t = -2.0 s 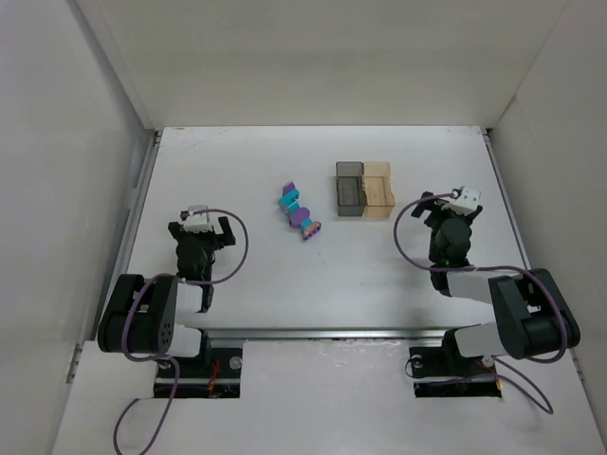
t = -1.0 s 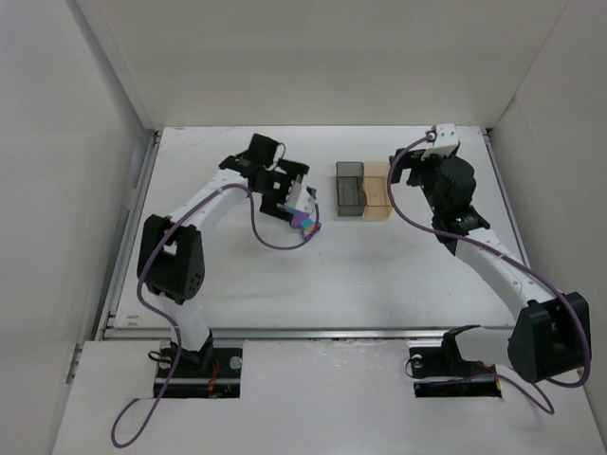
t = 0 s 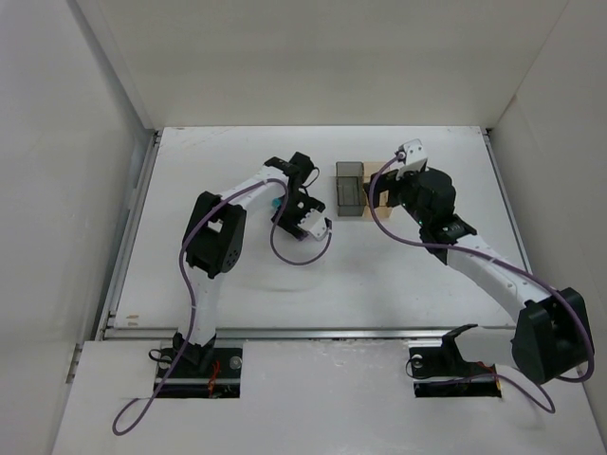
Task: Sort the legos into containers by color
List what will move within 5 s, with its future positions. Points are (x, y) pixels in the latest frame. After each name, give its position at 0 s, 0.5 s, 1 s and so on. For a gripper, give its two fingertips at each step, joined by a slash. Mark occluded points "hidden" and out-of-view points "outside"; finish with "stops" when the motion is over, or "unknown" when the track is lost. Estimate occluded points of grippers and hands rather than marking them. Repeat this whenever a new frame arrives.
purple lego with orange pattern: hidden (308, 192) (319, 191) hidden (327, 171) (343, 157) (342, 166) (342, 173) (327, 181) (324, 186) hidden
small teal square lego: hidden hidden hidden hidden (322, 181) (335, 167) (334, 175) (336, 182) hidden (311, 194) hidden
purple oval lego: (301, 233) hidden hidden hidden hidden hidden (268, 247) (283, 244) stops
teal rounded lego: hidden hidden hidden (276, 203) (273, 210) (266, 228) (255, 243) (229, 242) hidden (231, 242) (231, 241)
teal rectangular lego: (278, 203) (262, 192) hidden hidden hidden (260, 224) (251, 240) (234, 239) hidden hidden hidden
purple rectangular lego: hidden hidden hidden hidden hidden (254, 222) (245, 240) (240, 237) stops
robot's left gripper: (303, 215)/(290, 229) (292, 182)/(294, 203) (294, 177)/(304, 199) (300, 179)/(310, 200) (299, 179)/(311, 199) (285, 202)/(298, 219) (278, 235)/(285, 252) (284, 199)/(290, 233) (306, 177)/(314, 215) (317, 180)/(323, 194) (318, 186)/(323, 197)
robot's right gripper: (363, 183)/(393, 172) (359, 160)/(388, 151) (317, 184)/(336, 175) (311, 189)/(325, 184) (315, 185)/(323, 184) (337, 172)/(345, 173) (338, 178)/(346, 179) (340, 184)/(348, 183) (325, 193)/(331, 190) (321, 190)/(328, 187) (327, 186)/(334, 184)

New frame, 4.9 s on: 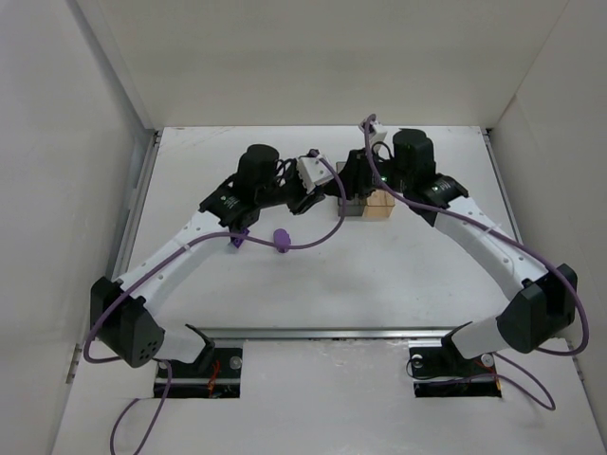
purple lego with orange pattern: hidden (352, 162) (354, 197) (354, 197) (354, 197) (354, 197) hidden (354, 197) stops
small teal square lego: hidden (312, 215) (313, 212) (366, 176) hidden (382, 210) hidden (382, 210) stops
purple oval lego: (282, 241) (282, 241) (282, 241) (282, 241) (282, 241) (282, 241) (282, 241) (283, 242) (283, 236) (323, 207) (347, 197)
teal rounded lego: (231, 241) hidden hidden (217, 232) (221, 229) (225, 236) hidden hidden hidden hidden hidden
robot's left gripper: (318, 184)/(323, 195) (306, 210)/(311, 219) (306, 207)/(311, 216) (360, 171)/(364, 179) (373, 179)/(388, 203) (311, 149)/(333, 179) (193, 205)/(228, 217) (177, 217)/(214, 220) (184, 216)/(221, 221) (204, 216)/(237, 230) (205, 215)/(237, 232)
robot's right gripper: (325, 187)/(332, 184) (349, 171)/(357, 171) (342, 183)/(364, 187) (395, 140)/(420, 146) (403, 163)/(429, 172) (372, 171)/(399, 172) (281, 237)/(306, 224) (272, 244)/(292, 233) (275, 235)/(289, 229) (336, 160)/(351, 160) (341, 184)/(358, 185)

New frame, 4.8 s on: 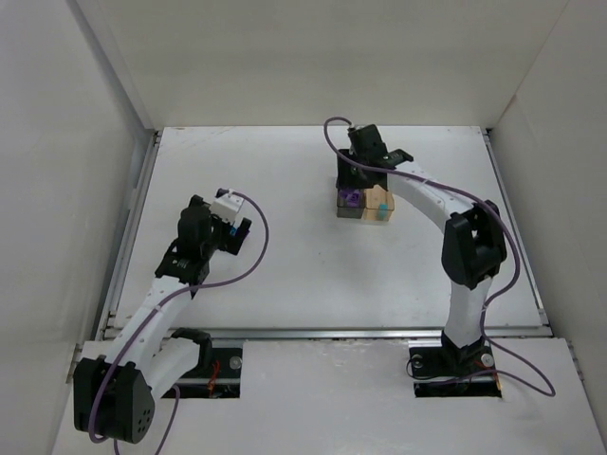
teal rounded lego: hidden hidden (219, 232) hidden (216, 233) hidden hidden hidden (305, 206) hidden (304, 209)
teal rectangular lego: (232, 231) hidden (229, 233) hidden hidden hidden hidden hidden hidden hidden (311, 200)
purple rectangular lego: hidden hidden (240, 236) (240, 236) hidden (288, 188) (303, 186) (314, 188) (319, 191) stops
robot's left gripper: (204, 214)/(237, 230) (216, 221)/(241, 246) (233, 181)/(228, 214) (235, 220)/(221, 248) (236, 231)/(231, 245) (272, 188)/(273, 205) (301, 180)/(309, 195) (301, 180)/(310, 194) (310, 185)/(318, 200) (305, 184)/(314, 206) (306, 193)/(309, 203)
robot's right gripper: (339, 185)/(354, 184) (335, 185)/(363, 185) (317, 188)/(345, 183) (316, 191)/(342, 183) (314, 193)/(341, 186) (330, 179)/(353, 174) (307, 177)/(330, 179) (303, 176)/(323, 179) (300, 182)/(313, 184) (302, 185)/(315, 186) (301, 187)/(314, 187)

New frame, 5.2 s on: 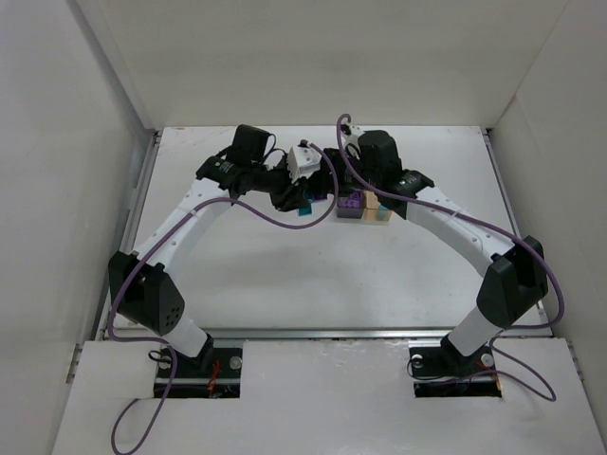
teal rounded lego: (304, 209) (299, 216) (294, 221) (296, 222) (304, 217) (308, 214) (303, 226) (294, 242) (296, 231) (307, 199) (315, 171)
teal rectangular lego: (311, 200) (310, 204) (307, 209) (308, 209) (314, 204) (313, 202) (310, 213) (306, 230) (308, 216) (315, 181) (322, 151)
purple rectangular lego: (320, 194) (313, 197) (309, 201) (311, 200) (316, 196) hidden (323, 184) (340, 184) (352, 192) (349, 189) (348, 182)
robot's left gripper: (306, 194)/(309, 203) (301, 203)/(305, 210) (296, 209)/(301, 215) (298, 208)/(302, 215) (305, 203)/(310, 210) (309, 201)/(315, 206) (311, 200)/(317, 205) (295, 238)/(300, 243) (297, 215)/(303, 221) (303, 186)/(309, 193) (312, 159)/(319, 162)
robot's right gripper: (301, 187)/(314, 188) (310, 191)/(330, 191) (305, 199)/(323, 199) (308, 195)/(326, 195) (305, 188)/(322, 187) (308, 190)/(325, 190) (316, 193)/(327, 193) (340, 175)/(350, 177) (342, 189)/(358, 192) (346, 181)/(373, 175) (315, 196)/(340, 185)

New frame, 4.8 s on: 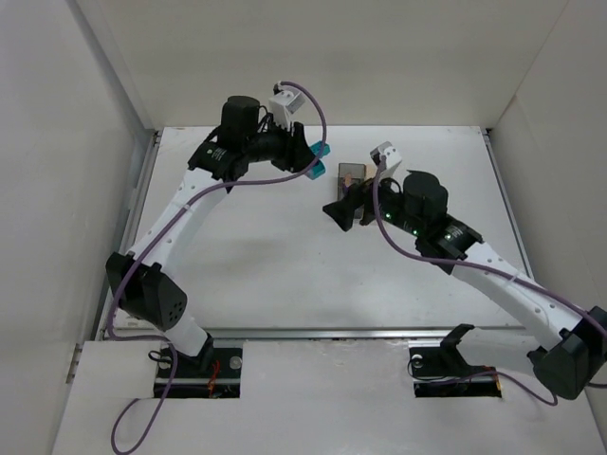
teal rounded lego: (316, 170) (313, 172) (305, 176) (334, 185) hidden (378, 197) stops
teal rectangular lego: (321, 150) (323, 154) (322, 155) (318, 139) (316, 148) (347, 162) (373, 177) (380, 189) stops
robot's left gripper: (310, 156)/(317, 160) (315, 162)/(323, 163) (314, 163)/(322, 164) (310, 124)/(318, 125) (305, 157)/(313, 159) (322, 164)/(329, 168) (373, 183)/(380, 186) (367, 179)/(390, 190) (344, 150)/(370, 164) (191, 154)/(227, 154) (194, 170)/(229, 169)
robot's right gripper: (324, 204)/(348, 189) (306, 187)/(330, 180) (307, 176)/(317, 173) (314, 194)/(324, 191) (379, 181)/(390, 183) (377, 169)/(407, 175) (420, 140)/(452, 152) (414, 160)/(445, 171) (430, 154)/(462, 167) (490, 183)/(518, 209) (489, 172)/(514, 200)

